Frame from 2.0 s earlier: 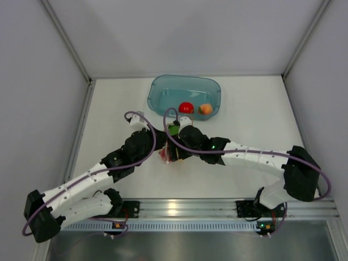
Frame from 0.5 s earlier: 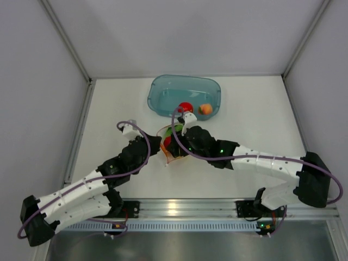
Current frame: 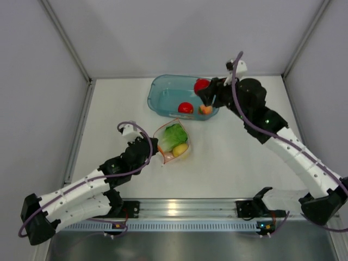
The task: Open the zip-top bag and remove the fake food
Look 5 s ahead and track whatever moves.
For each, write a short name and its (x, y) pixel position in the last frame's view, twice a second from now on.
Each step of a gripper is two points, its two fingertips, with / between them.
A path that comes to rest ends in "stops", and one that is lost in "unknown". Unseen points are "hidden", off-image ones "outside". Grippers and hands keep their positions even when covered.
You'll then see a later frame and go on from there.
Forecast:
clear zip-top bag with orange zipper: (173, 142) (175, 141) (178, 141) (180, 145) (183, 149) (186, 152) (188, 158) (185, 161) stops
round red fake apple: (202, 86) (203, 88) (208, 98) (208, 95) stops
green fake lettuce: (173, 138) (174, 137) (176, 138) (177, 141) (180, 146) (184, 149) (186, 154) (181, 158) (178, 163) stops
yellow fake pear: (180, 150) (180, 150) (181, 151) (184, 155) (188, 157) (191, 158) (193, 163) (190, 164) (188, 168) (191, 166) (193, 167)
pinkish-brown fake egg: (169, 156) (169, 156) (171, 157) (169, 162) (175, 166) (180, 169) (186, 175) (187, 177) (185, 180) (189, 180) (194, 180)
robot's left gripper: (156, 139)/(156, 139) (158, 136)/(158, 136) (163, 135)/(163, 135) (168, 131)/(168, 131) (176, 135)/(176, 135) (178, 141)/(178, 141) (184, 154)/(184, 154) (177, 155)/(177, 155) (172, 156)/(172, 156) (169, 154)/(169, 154) (161, 147)/(162, 147)
robot's right gripper: (198, 92)/(209, 89) (197, 89)/(209, 88) (196, 88)/(212, 88) (188, 128)/(199, 126) (183, 133)/(195, 137) (179, 140)/(193, 145) (172, 145)/(189, 151) (169, 149)/(187, 152) (168, 156)/(180, 155) (174, 153)/(178, 152) (173, 155)/(177, 153)

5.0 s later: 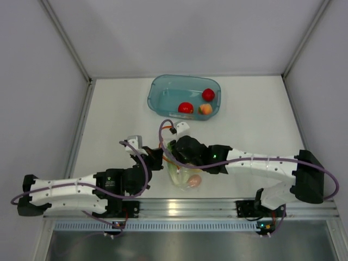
clear zip-top bag with orange zipper: (182, 160) (187, 159) (191, 161) (191, 167) (195, 165) (196, 160) (189, 164) (195, 171) (196, 168) (194, 159) (195, 154)
green fake lettuce: (178, 163) (185, 160) (187, 160) (187, 167) (191, 162) (192, 157) (185, 165) (192, 169) (193, 161) (192, 154) (193, 147)
yellow fake pear: (194, 167) (199, 163) (204, 165) (206, 174) (209, 170) (209, 165) (203, 171) (209, 175) (207, 169) (202, 165) hidden
pinkish-brown fake egg: (194, 181) (198, 177) (199, 181) (201, 187) (206, 180) (205, 176) (200, 178) hidden (200, 186) hidden hidden
robot's left gripper: (161, 147)/(162, 147) (176, 154)/(176, 154) (173, 157)/(173, 157) (163, 155)/(163, 155) (168, 155)/(168, 155) (173, 155)/(173, 155) (164, 147)/(164, 147) (172, 150)/(172, 150) (181, 157)/(181, 157) (172, 153)/(172, 153) (177, 155)/(177, 155)
robot's right gripper: (173, 155)/(177, 153) (177, 151)/(181, 150) (181, 145)/(186, 144) (180, 163)/(181, 162) (186, 152)/(187, 151) (189, 142)/(190, 142) (177, 160)/(178, 159) (187, 165)/(187, 163) (196, 144)/(197, 143) (186, 150)/(186, 148) (198, 135)/(200, 134)

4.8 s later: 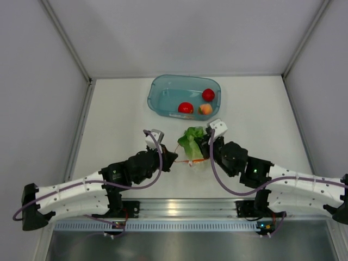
clear zip-top bag with orange zipper: (196, 155) (194, 152) (200, 158) (199, 161) (193, 158) (196, 162) (201, 163) (206, 162) (204, 151) (191, 144) (181, 138)
green fake lettuce: (194, 146) (192, 151) (200, 147) (200, 146) (187, 145) (192, 137) (197, 129) (201, 122) (198, 113) (187, 127) (193, 114)
yellow fake pear: hidden hidden hidden hidden hidden (201, 166) (204, 164) (209, 160) (208, 148) hidden (187, 136)
pinkish-brown fake egg: hidden hidden (201, 172) (203, 175) (201, 171) (200, 178) (206, 179) (214, 176) (214, 162) (200, 150) (195, 148)
robot's left gripper: (176, 155)/(176, 155) (176, 150)/(176, 150) (180, 150)/(180, 150) (183, 152)/(183, 152) (177, 151)/(177, 151) (180, 152)/(180, 152) (180, 152)/(180, 152) (186, 151)/(186, 151) (178, 140)/(178, 140) (167, 134)/(167, 134) (157, 133)/(157, 133)
robot's right gripper: (197, 136)/(198, 135) (187, 149)/(187, 148) (202, 139)/(203, 138) (202, 136)/(203, 135) (177, 141)/(178, 140) (195, 123)/(197, 122) (199, 122)/(201, 122) (208, 114)/(210, 114) (207, 99)/(208, 99) (187, 120)/(187, 120) (189, 115)/(189, 115)

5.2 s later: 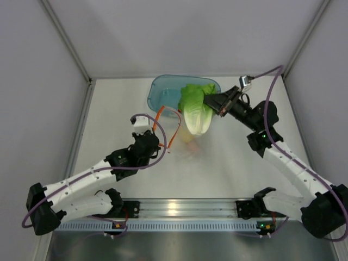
clear zip-top bag with orange zipper: (178, 136) (161, 134) (149, 141) (149, 139) (153, 140) (160, 136) (162, 138) (164, 144) (162, 148) (160, 150) (159, 150)
green fake lettuce: (197, 108) (207, 79) (184, 83) (166, 90) (170, 95) stops
yellow fake pear: (187, 136) (160, 136) (141, 149) (144, 144) (146, 147) (155, 141) (155, 147) (156, 150) (155, 153) (155, 156) (154, 156)
pinkish-brown fake egg: (194, 148) (169, 151) (146, 160) (149, 159) (150, 159) (160, 156) (160, 156) (163, 158) (164, 159) (165, 161) (163, 162)
robot's left gripper: (153, 135)/(153, 135) (143, 133)/(143, 133) (136, 133)/(136, 133) (134, 133)/(134, 133) (139, 133)/(139, 133) (146, 130)/(146, 130) (152, 127)/(152, 127) (153, 133)/(153, 133) (150, 138)/(150, 138) (148, 146)/(148, 146) (146, 153)/(146, 153)
robot's right gripper: (200, 96)/(200, 97) (209, 70)/(210, 71) (186, 75)/(187, 75) (170, 80)/(176, 83) (171, 78)/(187, 83) (189, 87)/(201, 86) (166, 123)/(174, 120) (155, 128)/(161, 126) (151, 135)/(157, 133) (149, 151)/(158, 146) (145, 159)/(160, 149)

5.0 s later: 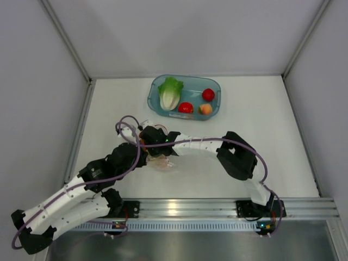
clear zip-top bag with orange zipper: (159, 150) (158, 148) (158, 147) (160, 155) (168, 160) (175, 158) (179, 144) (183, 128) (174, 134) (163, 136) (158, 138)
yellow fake pear: (154, 156) (154, 154) hidden hidden hidden (159, 145) (159, 133) (155, 128) (148, 138) (163, 124) (202, 82)
pinkish-brown fake egg: (163, 163) (161, 160) (163, 159) (166, 171) (178, 175) (189, 171) (190, 168) hidden (189, 146) hidden (171, 144)
robot's left gripper: (146, 153)/(146, 153) (145, 153)/(145, 153) (144, 145)/(144, 145) (133, 141)/(133, 141) (145, 145)/(145, 145) (151, 143)/(151, 143) (155, 140)/(155, 140) (154, 143)/(154, 143) (143, 139)/(143, 139) (139, 143)/(139, 143) (134, 143)/(134, 143)
robot's right gripper: (145, 158)/(160, 149) (148, 155)/(160, 147) (150, 146)/(164, 138) (157, 161)/(170, 151) (153, 160)/(164, 148) (156, 154)/(168, 144) (152, 135)/(167, 126) (146, 133)/(160, 126) (144, 141)/(145, 137) (152, 129)/(150, 127) (197, 75)/(205, 79)

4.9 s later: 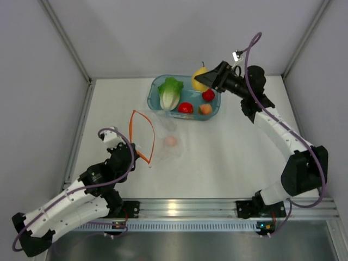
clear zip-top bag with orange zipper: (157, 138) (162, 139) (166, 144) (161, 143) (156, 143) (153, 145) (156, 151) (179, 149) (187, 152) (188, 156) (188, 159)
yellow fake pear: (201, 79) (203, 88) (190, 95) (187, 96) stops
pinkish-brown fake egg: (171, 141) (172, 149) (174, 157) (162, 159) (149, 162) (146, 165) (150, 170) (183, 161) hidden hidden hidden
robot's left gripper: (133, 144)/(133, 144) (143, 144)/(143, 144) (147, 146)/(147, 146) (146, 139)/(146, 139) (149, 137)/(149, 137) (147, 139)/(147, 139) (150, 139)/(150, 139) (161, 140)/(161, 140) (172, 148)/(172, 148) stops
robot's right gripper: (194, 79)/(201, 81) (196, 85)/(207, 88) (190, 89)/(205, 91) (188, 96)/(201, 95) (167, 140)/(174, 136) (152, 138)/(158, 136) (153, 142)/(157, 141) (188, 136)/(191, 135) (189, 154)/(195, 152) (187, 161)/(197, 157) (187, 161)/(196, 158)

